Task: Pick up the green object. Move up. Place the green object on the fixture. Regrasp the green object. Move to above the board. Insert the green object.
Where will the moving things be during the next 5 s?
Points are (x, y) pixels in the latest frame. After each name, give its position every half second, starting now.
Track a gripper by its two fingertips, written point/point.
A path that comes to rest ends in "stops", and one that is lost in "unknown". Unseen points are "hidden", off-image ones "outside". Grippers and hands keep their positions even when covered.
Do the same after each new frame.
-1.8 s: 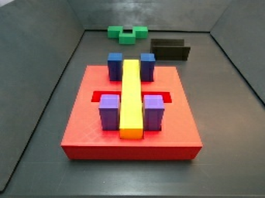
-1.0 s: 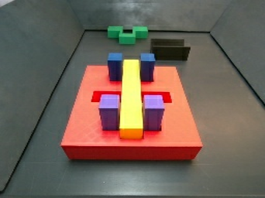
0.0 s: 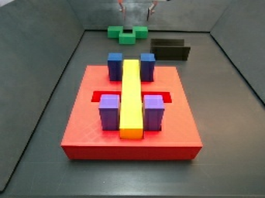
green arch-shaped block: (128, 35) (128, 35) (128, 35) (128, 35) (126, 34) (127, 34) (128, 33) (130, 32) (130, 22) (129, 17) (130, 10)
gripper: (147, 20)/(125, 19) (142, 25)/(120, 23) (137, 32)/(116, 31) (136, 38)/(115, 36) (130, 40)/(121, 39) (131, 40)/(122, 40) (132, 40)/(123, 39) (134, 38)/(124, 37) (133, 26)/(123, 26) (130, 28)/(120, 28) (135, 14)/(125, 13)

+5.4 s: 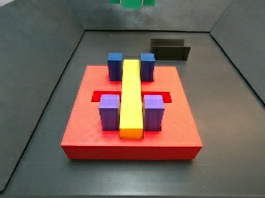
green arch-shaped block: (132, 2) (132, 1) (137, 5) (145, 12) (153, 18) (161, 23) (173, 19) (180, 25) (185, 31) (181, 33) (178, 39)
gripper: (137, 4)/(126, 3) (136, 1)/(125, 1) (142, 6)/(130, 6) (150, 16)/(138, 14) (158, 22)/(146, 21) (169, 19)/(156, 19) (180, 15)/(167, 15) (188, 23)/(174, 23) (195, 29)/(182, 30) (190, 31)/(177, 32) (187, 38)/(174, 39)

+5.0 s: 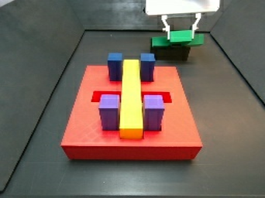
green arch-shaped block: (178, 39) (177, 39) (175, 40) (173, 41) stops
gripper: (187, 38)/(174, 39) (186, 38)/(173, 39) (184, 39)/(172, 39) (191, 39)/(164, 40) (194, 34)/(166, 35) (196, 29)/(169, 28) (196, 27)/(169, 26) (197, 27)/(170, 26) (194, 27)/(166, 25) (190, 32)/(162, 30) (194, 28)/(164, 26)

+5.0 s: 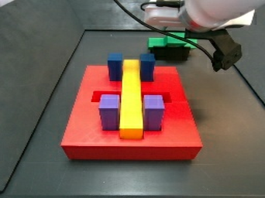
green arch-shaped block: (173, 41) (173, 41) (173, 41) (173, 41) (173, 41) (171, 41) (170, 41) (170, 41) (172, 36) (173, 32) hidden
gripper: (194, 28)/(164, 26) (197, 31)/(169, 31) (193, 39)/(166, 39) (189, 40)/(163, 40) (186, 42)/(161, 42) (184, 43)/(159, 42) (178, 43)/(166, 42) (179, 42)/(167, 42) (177, 43)/(166, 42) (186, 10)/(173, 9) outside

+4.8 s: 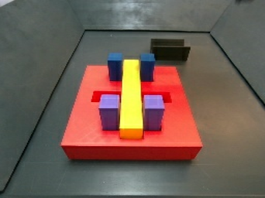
green arch-shaped block: hidden hidden hidden hidden hidden hidden (137, 9) (140, 29) (144, 54) (141, 62) (135, 66)
gripper: outside outside outside outside outside outside outside (151, 13)/(126, 17) (157, 49)/(134, 50) (152, 55)/(130, 55) (140, 60)/(119, 58)

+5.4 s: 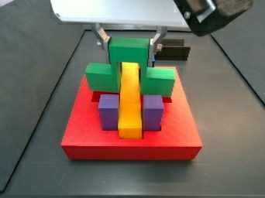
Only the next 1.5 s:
green arch-shaped block: (130, 68) (131, 73) (131, 77) (132, 82)
gripper: (139, 62)/(118, 61) (145, 66)/(124, 65) (142, 71)/(122, 70) (142, 78)/(123, 78)

